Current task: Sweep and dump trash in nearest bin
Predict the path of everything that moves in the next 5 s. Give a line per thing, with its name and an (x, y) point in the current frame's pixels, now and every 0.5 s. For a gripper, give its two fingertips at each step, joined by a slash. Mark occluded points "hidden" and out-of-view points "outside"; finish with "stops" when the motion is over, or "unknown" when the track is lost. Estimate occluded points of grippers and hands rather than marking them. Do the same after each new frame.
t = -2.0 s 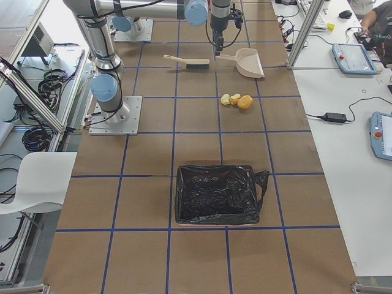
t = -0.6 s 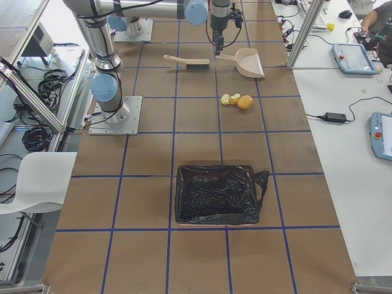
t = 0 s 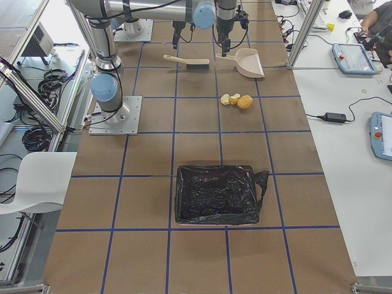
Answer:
robot's left gripper: (178, 39)/(176, 49) (175, 53)/(171, 63) (173, 56)/(170, 65) (172, 59)/(170, 64) (172, 59)/(171, 62) (171, 52)/(170, 55) (170, 33)/(169, 36) (181, 13)/(181, 16) outside outside outside
robot's right gripper: (220, 44)/(224, 56) (222, 45)/(225, 58) (222, 46)/(225, 58) (222, 45)/(225, 58) (222, 46)/(225, 58) (220, 46)/(224, 58) (218, 46)/(223, 58) (217, 46)/(221, 58) (218, 44)/(222, 55) (218, 48)/(221, 58) (218, 52)/(221, 62)

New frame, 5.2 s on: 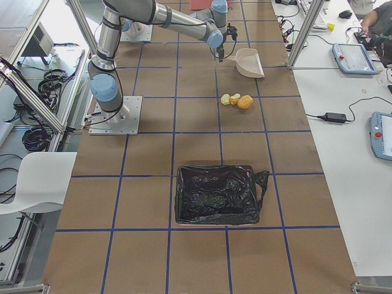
beige dustpan: (244, 62) (244, 62) (244, 62) (244, 62) (245, 62) (245, 61) (246, 61) (249, 59) (252, 58) (250, 75) (249, 92)
robot's right gripper: (218, 52)/(220, 62) (221, 55)/(222, 63) (221, 57)/(222, 64) (221, 58)/(222, 64) (221, 58)/(222, 62) (221, 58)/(222, 63) (221, 58)/(222, 62) (222, 58)/(223, 61) (225, 59)/(227, 62) (224, 70)/(228, 74) (222, 96)/(227, 100)

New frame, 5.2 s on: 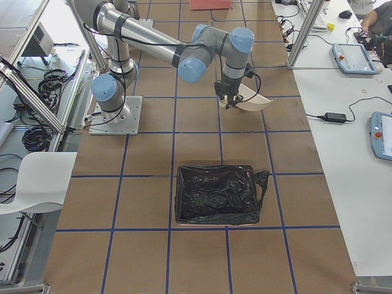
beige hand brush with black bristles: hidden hidden hidden hidden hidden (221, 49) (218, 63) (215, 78) (216, 83) (218, 87) (219, 90)
beige dustpan: (248, 98) (246, 110) (244, 122) (242, 123) (241, 124) (240, 124) (240, 123) stops
robot's left gripper: outside outside outside outside (204, 5)/(204, 7) (202, 40)/(201, 43) (203, 63)/(202, 67) (197, 74)/(197, 78) (201, 87)/(203, 90) (199, 91)/(201, 94) (198, 93)/(200, 96)
robot's right gripper: (222, 106)/(227, 109) (231, 131)/(238, 134) (236, 140)/(243, 141) (236, 149)/(243, 149) (239, 145)/(246, 145) (240, 144)/(246, 144) (239, 143)/(246, 143) (240, 140)/(246, 140) stops

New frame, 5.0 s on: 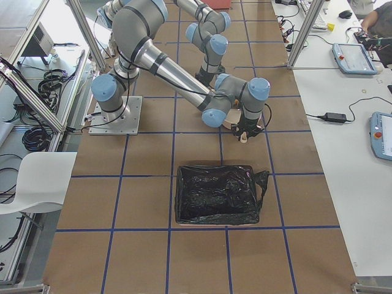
beige hand brush with black bristles: (219, 90) hidden hidden hidden hidden (212, 81) (224, 81) (236, 81) hidden hidden hidden
golden yellow food piece: hidden hidden (236, 105) (237, 108) (237, 112) (238, 116) stops
robot's left gripper: (198, 93)/(200, 97) (199, 99)/(200, 102) (198, 100)/(198, 103) (198, 99)/(198, 102) (198, 95)/(196, 98) (194, 79)/(193, 83) (208, 75)/(209, 79) (218, 87)/(221, 90) (219, 92)/(222, 95) (218, 93)/(219, 96) (216, 95)/(216, 98)

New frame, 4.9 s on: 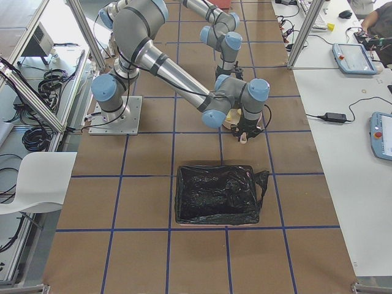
beige hand brush with black bristles: hidden hidden hidden hidden hidden (225, 60) (208, 56) (197, 55) (195, 57) (194, 58) (193, 59)
beige dustpan: (240, 121) (240, 121) (240, 121) (240, 121) (241, 121) (241, 121) (244, 121) (244, 125) (240, 135) (235, 145) (223, 163)
pale yellow food piece: (229, 116) (229, 116) (229, 116) (229, 116) (229, 116) (229, 116) (231, 115) (230, 117) (226, 124) (221, 131) (210, 147)
golden yellow food piece: (238, 116) (238, 116) (238, 116) (238, 117) (238, 118) (238, 119) hidden hidden hidden (222, 153) (212, 165)
round orange bun: hidden hidden hidden hidden hidden hidden hidden hidden hidden (238, 146) (228, 159)
robot's left gripper: (217, 94)/(217, 97) (214, 94)/(213, 97) (213, 93)/(211, 95) (212, 83)/(210, 86) (212, 74)/(210, 76) (207, 52)/(206, 55) (189, 46)/(188, 49) (177, 52)/(176, 55) (175, 56)/(175, 59) stops
robot's right gripper: (239, 140)/(245, 141) (239, 140)/(245, 141) (239, 141)/(245, 141) (238, 141)/(245, 141) (238, 141)/(245, 141) (239, 141)/(245, 142) (239, 143)/(245, 144) (237, 141)/(244, 143) (230, 142)/(237, 145) (213, 164)/(220, 168) (179, 195)/(186, 201)

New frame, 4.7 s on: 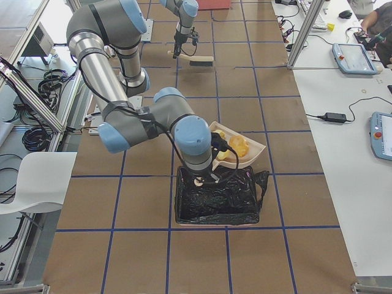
beige dustpan: (233, 150) (214, 173) (199, 191) (195, 197) (192, 202) (193, 207) (199, 208) (206, 209) (212, 209) (221, 209) (228, 209)
pale yellow food piece: (219, 135) (201, 158) (189, 175) hidden hidden hidden hidden hidden hidden hidden hidden
golden yellow food piece: (222, 153) (203, 175) (188, 192) (185, 197) (182, 202) (183, 204) hidden hidden hidden hidden hidden
round orange bun: (238, 146) (220, 171) (206, 190) (204, 192) (201, 194) (203, 195) (209, 191) (213, 186) (216, 181) (218, 180) (219, 179)
robot's left gripper: (175, 55)/(175, 58) (175, 56)/(175, 59) (175, 57)/(174, 60) (174, 58)/(174, 61) (175, 57)/(174, 61) (175, 55)/(175, 62) (179, 52)/(178, 62) (191, 42)/(190, 50) (205, 19)/(204, 27) (203, 3)/(202, 9) outside/(202, 2)
robot's right gripper: (200, 178)/(207, 182) (167, 205)/(173, 211) (157, 222)/(163, 229) (151, 230)/(157, 237) (149, 230)/(156, 237) (156, 228)/(164, 234) (167, 226)/(175, 231) (172, 227)/(181, 233) (179, 227)/(188, 232) (194, 223)/(204, 227) (202, 224)/(213, 227)

